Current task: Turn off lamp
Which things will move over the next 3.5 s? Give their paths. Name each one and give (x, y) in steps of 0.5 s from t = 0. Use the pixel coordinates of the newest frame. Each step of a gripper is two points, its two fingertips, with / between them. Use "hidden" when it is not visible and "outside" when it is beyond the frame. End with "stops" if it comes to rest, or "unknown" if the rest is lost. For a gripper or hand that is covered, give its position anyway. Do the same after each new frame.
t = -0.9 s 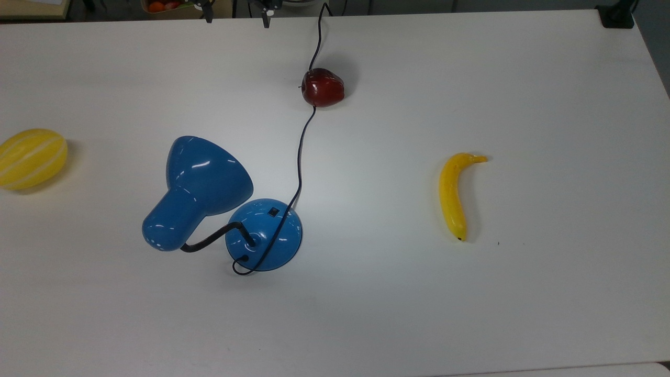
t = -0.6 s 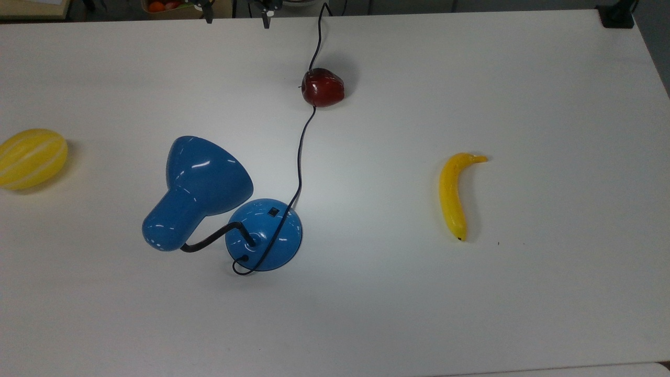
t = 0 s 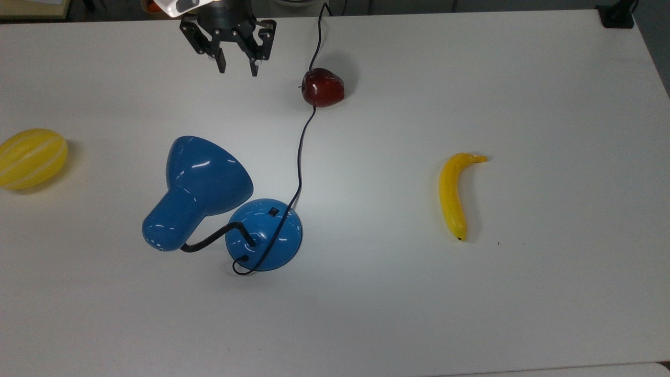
gripper: (224, 67)/(257, 70) (249, 135)/(249, 135) (261, 190)/(262, 190) (274, 208)/(274, 208) (278, 210)/(279, 210) (279, 209)/(279, 209) (278, 199)/(279, 199) (248, 115)/(270, 119)

